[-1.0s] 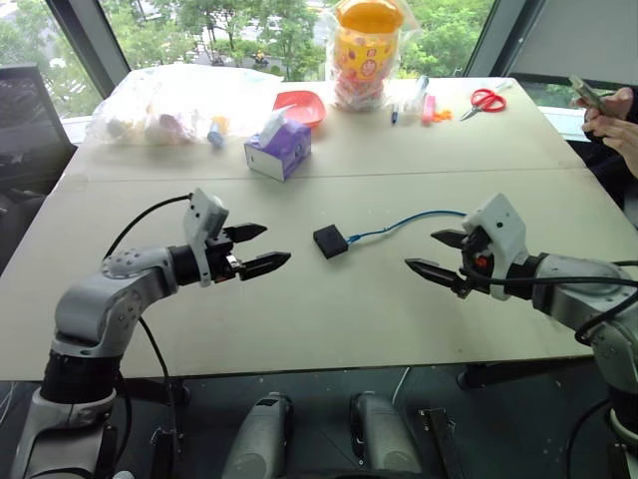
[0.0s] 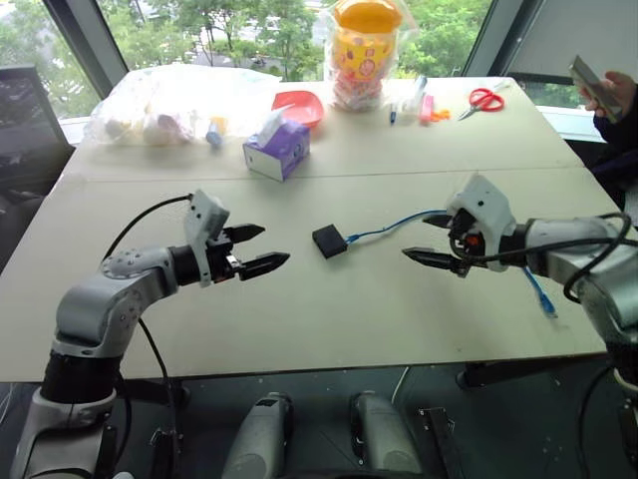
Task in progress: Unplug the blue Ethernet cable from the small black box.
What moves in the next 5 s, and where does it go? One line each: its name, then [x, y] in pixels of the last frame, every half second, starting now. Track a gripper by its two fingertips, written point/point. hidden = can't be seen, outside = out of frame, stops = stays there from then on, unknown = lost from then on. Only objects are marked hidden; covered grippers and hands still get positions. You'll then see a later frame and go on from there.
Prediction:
small black box: [330, 242] [330, 242] [323, 242] [333, 217] [330, 188] [324, 199] [318, 211] [317, 219] [318, 221] [320, 228] [320, 232]
blue Ethernet cable: [462, 225] [462, 225] [455, 224] [462, 226] [454, 237] [451, 241] [451, 238] [456, 242] stops
left gripper: [265, 229]/[290, 254] [264, 224]/[289, 250] [259, 227]/[286, 253] [277, 218]/[303, 242] [303, 195]/[327, 217] [327, 200]/[328, 210] [321, 210]/[322, 220] [320, 218]/[321, 230] [321, 220]/[322, 232] [323, 226]/[323, 237] [323, 231]/[323, 243]
right gripper: [422, 220]/[402, 250] [371, 217]/[364, 244] [349, 231]/[347, 251] [354, 221]/[354, 225] [355, 196]/[354, 202] [350, 204]/[349, 211] [353, 209]/[343, 259] [350, 225]/[344, 243] [343, 227]/[336, 244] [338, 232]/[332, 249] [337, 241]/[334, 249]

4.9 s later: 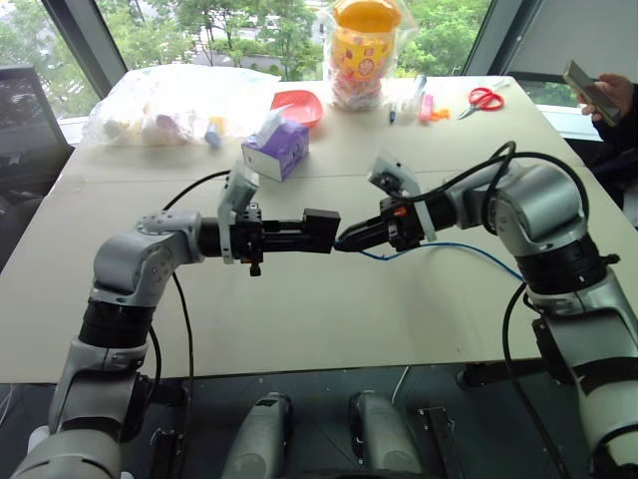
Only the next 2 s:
blue Ethernet cable: [454, 245] [453, 246] [476, 234] [482, 227] [480, 226]
right gripper: [337, 239]/[334, 247] [336, 246]/[334, 254] [377, 215]/[375, 221] [403, 201]/[401, 206] [410, 216]/[407, 221]

